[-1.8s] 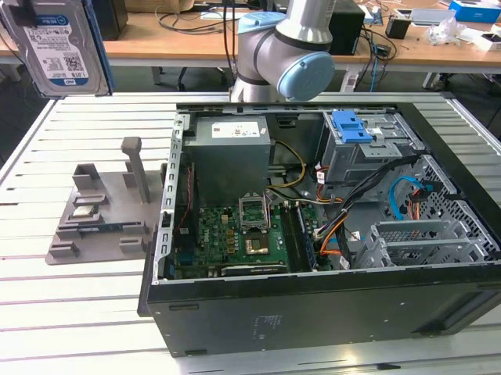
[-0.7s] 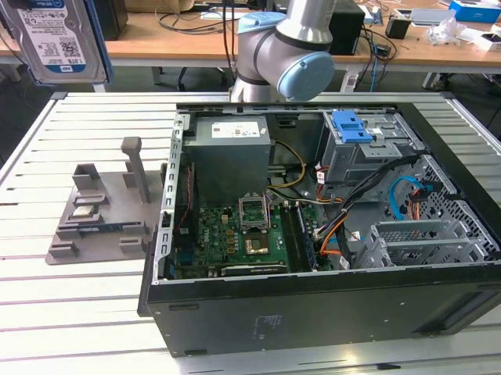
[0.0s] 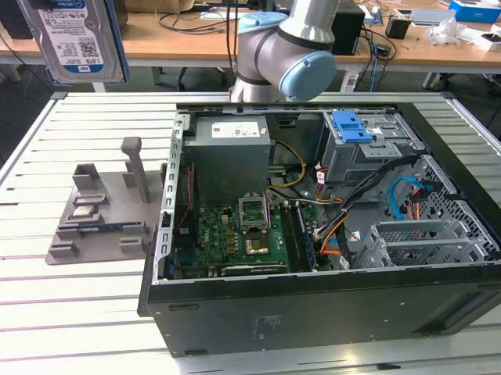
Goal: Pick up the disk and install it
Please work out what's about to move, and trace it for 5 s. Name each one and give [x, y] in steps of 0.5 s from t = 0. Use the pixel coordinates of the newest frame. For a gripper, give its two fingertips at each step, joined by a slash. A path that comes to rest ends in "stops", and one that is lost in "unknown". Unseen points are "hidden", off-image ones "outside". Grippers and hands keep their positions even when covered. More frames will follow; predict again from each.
hard disk in blue caddy: [73, 24] [94, 24] [115, 24] [137, 24] [159, 24] [181, 24] [203, 24] [223, 24] [243, 24] [259, 24] [269, 25]
gripper: outside/[49, 7] outside/[73, 8] [98, 0]/[94, 8] [125, 1]/[123, 8] [145, 1]/[143, 9] [165, 2]/[164, 9] [189, 2]/[189, 10] [210, 3]/[211, 10] [233, 4]/[235, 11] [254, 4]/[257, 12] [267, 5]/[270, 12]

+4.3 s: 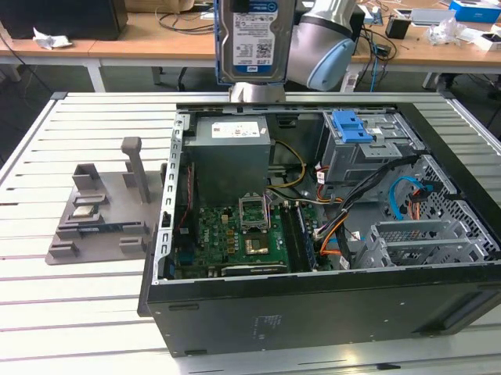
hard disk in blue caddy: [255, 24] [265, 24] [275, 25] [285, 25] [291, 27] [293, 32] [295, 37] [297, 42] [299, 48] [301, 54] [303, 60]
gripper: [247, 4]/[249, 11] [261, 5]/[264, 12] [275, 5]/[278, 13] [278, 5]/[281, 13] [278, 7]/[282, 14] [281, 12]/[285, 20] [283, 17]/[287, 26] [285, 22]/[289, 31] [287, 28]/[292, 37] [289, 34]/[294, 44] [292, 40]/[297, 51]

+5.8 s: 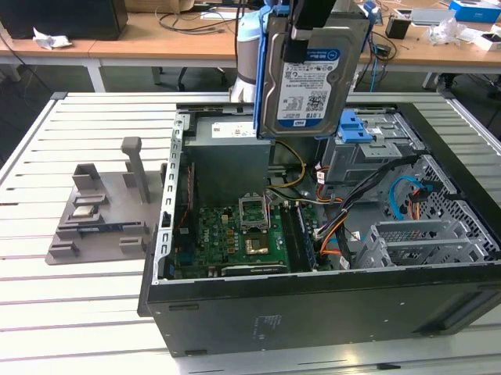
hard disk in blue caddy: [308, 72] [311, 80] [314, 88] [317, 98] [321, 107] [326, 117] [330, 131] [333, 135] [335, 138] stops
gripper: [296, 51]/[302, 63] [298, 58]/[305, 71] [301, 66]/[308, 79] [305, 74]/[312, 89] [308, 84]/[316, 100] [313, 95]/[321, 113] [319, 111]/[328, 130] [320, 113]/[329, 133] [322, 115]/[329, 136] stops

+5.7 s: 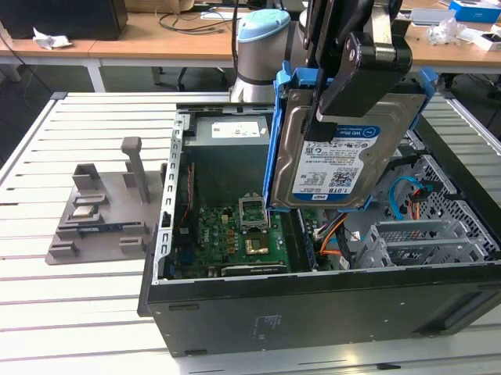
hard disk in blue caddy: [337, 141] [345, 142] [366, 144] [390, 145] [410, 150] [424, 159] [439, 169] [450, 176] stops
gripper: [324, 116]/[329, 138] [327, 118]/[335, 140] [355, 121]/[364, 142] [382, 123]/[393, 144] [408, 133]/[420, 155] [427, 142]/[440, 164] [442, 154]/[456, 175] [446, 155]/[460, 175] [447, 152]/[461, 171] [448, 152]/[461, 172] [448, 156]/[462, 175]

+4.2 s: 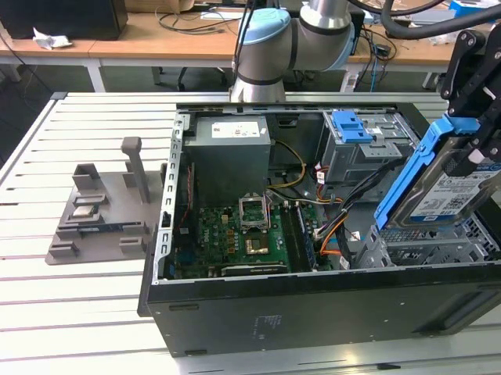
hard disk in blue caddy: [452, 172] [454, 174] [455, 177] [456, 180] [456, 183] [455, 186] [449, 194] [444, 201] [442, 205] [439, 209] [438, 211]
gripper: [447, 151]/[461, 170] [448, 154]/[461, 173] [449, 157]/[462, 176] [450, 160]/[463, 180] [450, 163]/[464, 182] [449, 165]/[462, 185] [442, 174]/[455, 193] [437, 182]/[449, 201] [435, 185]/[447, 204] [434, 186]/[445, 206] [432, 189]/[443, 209]

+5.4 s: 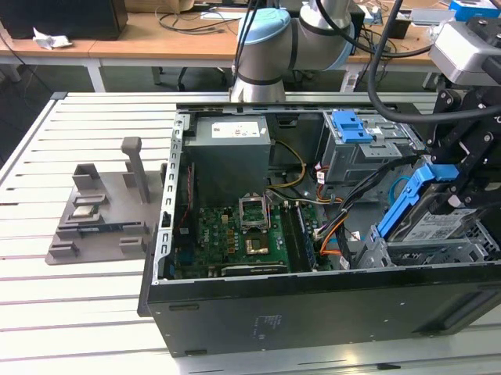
hard disk in blue caddy: [438, 212] [422, 232] [407, 253] stops
gripper: [431, 190]/[443, 209] [430, 187]/[445, 211] [430, 187]/[445, 211] [433, 193]/[441, 206] [437, 199]/[437, 199] [437, 199]/[437, 199] [438, 198]/[438, 198] [443, 190]/[444, 190] [451, 179]/[451, 179] [456, 171]/[456, 172] [462, 163]/[462, 164]

